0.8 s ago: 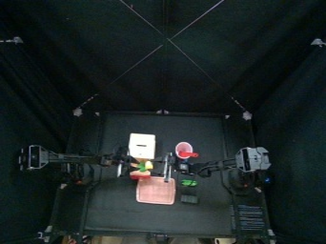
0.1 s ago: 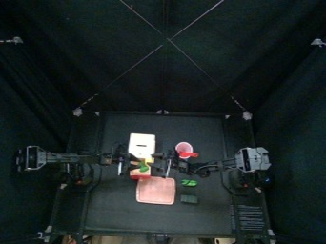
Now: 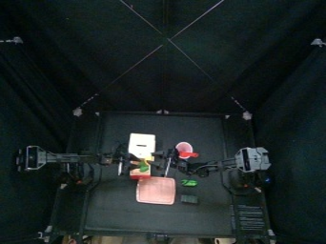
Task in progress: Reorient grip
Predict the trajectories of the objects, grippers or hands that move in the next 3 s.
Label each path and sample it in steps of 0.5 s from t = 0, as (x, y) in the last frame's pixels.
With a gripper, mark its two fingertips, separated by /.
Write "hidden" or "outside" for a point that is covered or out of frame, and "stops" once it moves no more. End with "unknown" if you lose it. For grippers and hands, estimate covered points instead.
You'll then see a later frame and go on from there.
yellow toy block: (149, 158) (147, 151) (145, 150) stops
robot's left gripper: (141, 160)/(141, 169) (142, 155)/(143, 164) (142, 151)/(143, 161) (140, 150)/(142, 160) (142, 151)/(144, 162) (142, 149)/(145, 159) (142, 150)/(144, 159)
robot's right gripper: (148, 161)/(151, 153) (146, 153)/(150, 148) (145, 153)/(150, 148) (144, 157)/(148, 151) stops

